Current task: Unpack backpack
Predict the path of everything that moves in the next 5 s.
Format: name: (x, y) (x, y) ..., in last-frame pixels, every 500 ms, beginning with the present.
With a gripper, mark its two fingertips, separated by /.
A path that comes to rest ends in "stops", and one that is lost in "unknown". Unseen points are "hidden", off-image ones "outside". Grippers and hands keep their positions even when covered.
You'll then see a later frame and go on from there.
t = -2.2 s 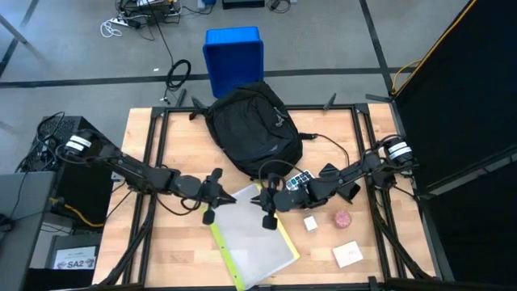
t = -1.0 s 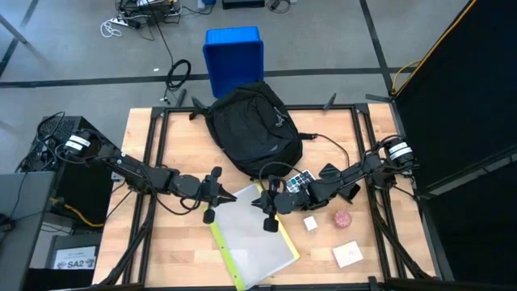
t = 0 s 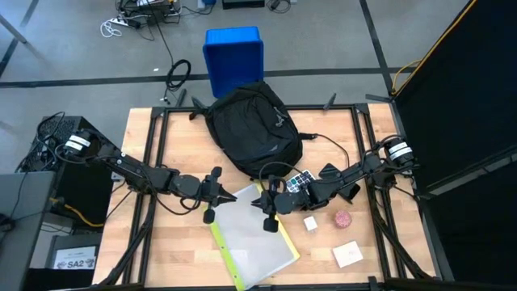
robot's right gripper: (252, 203)/(252, 203) (252, 204)/(252, 204) (252, 205)/(252, 205) (252, 206)/(252, 205) (252, 206)/(252, 205) (252, 205)/(252, 205) (252, 205)/(252, 204) (252, 204)/(252, 204) (252, 203)/(252, 203) (255, 208)/(255, 208) (298, 230)/(298, 228)

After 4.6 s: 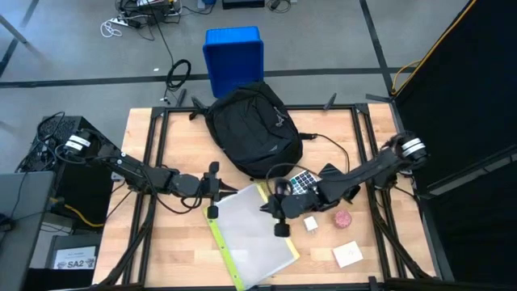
translucent mesh zipper pouch with yellow-green trim: (250, 234) (250, 234) (250, 234) (250, 235) (249, 235) (246, 235) (241, 234) (239, 231) (239, 226) (238, 226) (235, 231)
robot's left gripper: (238, 192)/(238, 192) (238, 192)/(238, 192) (241, 193)/(241, 193) (241, 196)/(241, 196) (241, 203)/(241, 203) (241, 210)/(241, 210) (258, 212)/(257, 220) (260, 202)/(259, 214) (259, 195)/(259, 207) (257, 193)/(258, 204) (256, 205)/(255, 217)
robot's right gripper: (261, 209)/(261, 209) (298, 232)/(298, 230) (288, 223)/(288, 220) (285, 212)/(285, 211) (281, 219)/(280, 217) (267, 219)/(267, 218) (257, 213)/(257, 212) (257, 209)/(257, 208) (256, 205)/(256, 204) (257, 208)/(257, 207) (255, 213)/(255, 211)

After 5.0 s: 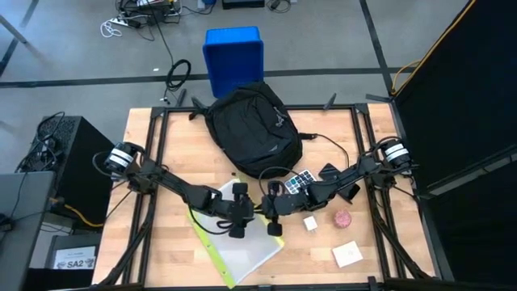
robot's left gripper: (256, 205)/(255, 217) (253, 205)/(252, 216) (249, 208)/(249, 219) (241, 208)/(242, 219) (252, 211)/(251, 222) (249, 202)/(249, 213) (258, 203)/(256, 214) (259, 207)/(256, 218) (259, 208)/(256, 219) (257, 213)/(257, 214) (252, 215)/(252, 215)
robot's right gripper: (255, 213)/(255, 211) (265, 211)/(265, 210) (267, 213)/(267, 213) (265, 219)/(265, 219) (257, 219)/(257, 219) (257, 219)/(257, 218) (256, 219)/(256, 219) (255, 216)/(255, 216) (253, 217)/(253, 217) (254, 217)/(254, 217) (258, 215)/(258, 215)

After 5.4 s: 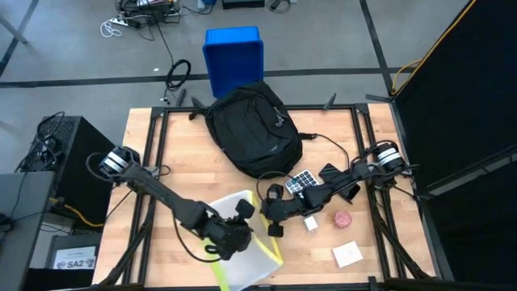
translucent mesh zipper pouch with yellow-green trim: (242, 242) (244, 241) (236, 224) (231, 231) (233, 230) (242, 227) (249, 228) (254, 231) (249, 238) (241, 246) (244, 241)
robot's left gripper: (253, 231)/(253, 231) (242, 229)/(242, 229) (229, 207)/(229, 207) (238, 213)/(238, 213) (241, 214)/(241, 214) (241, 216)/(241, 216) (241, 214)/(241, 214) (238, 229)/(238, 229) (231, 238)/(231, 238) (232, 238)/(232, 238) (232, 233)/(232, 233)
robot's right gripper: (260, 211)/(260, 211) (266, 192)/(266, 192) (270, 177)/(271, 176) (269, 194)/(269, 193) (253, 211)/(253, 211) (253, 197)/(253, 197) (258, 194)/(258, 194) (264, 201)/(264, 199) (262, 202)/(261, 185) (253, 197)/(251, 181) (246, 200)/(242, 184)

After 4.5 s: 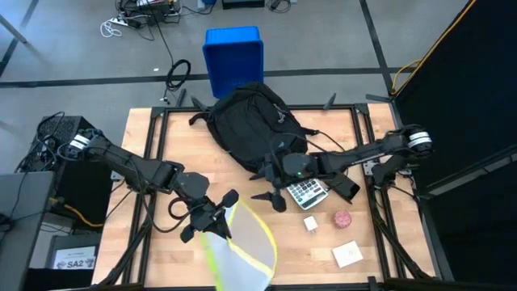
translucent mesh zipper pouch with yellow-green trim: (241, 247) (244, 240) (248, 240) (254, 225) (255, 202) (247, 194) (237, 199) (223, 206) (221, 209) (222, 212) (222, 213)
robot's left gripper: (232, 238)/(232, 238) (232, 233)/(232, 233) (236, 229)/(236, 229) (233, 226)/(233, 226) (241, 200)/(241, 200) (235, 196)/(235, 196) (238, 205)/(238, 205) stops
robot's right gripper: (252, 198)/(250, 181) (246, 201)/(242, 184) (240, 206)/(237, 190) (239, 183)/(239, 183) (252, 177)/(252, 177) (265, 195)/(265, 195) (278, 205)/(278, 205) (290, 217)/(290, 215) (301, 229)/(307, 217) (309, 227)/(317, 216) (309, 227)/(313, 220)

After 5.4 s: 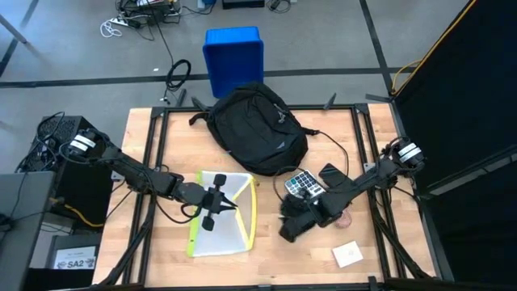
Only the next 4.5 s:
translucent mesh zipper pouch with yellow-green trim: (222, 213) (225, 217) (227, 221) stops
small white charger cube: hidden (246, 209) (233, 212) (229, 215) stops
round pink patterned container: (343, 219) (343, 219) (343, 219) (343, 219) hidden hidden hidden hidden hidden (277, 200)
robot's right gripper: (281, 218)/(284, 210) (246, 210)/(247, 203) (233, 219)/(234, 208) (256, 214)/(259, 200) (325, 222)/(330, 211) (343, 222)/(352, 208) (341, 225)/(350, 211) (339, 228)/(347, 217) (327, 231)/(334, 219) (277, 208)/(281, 196)

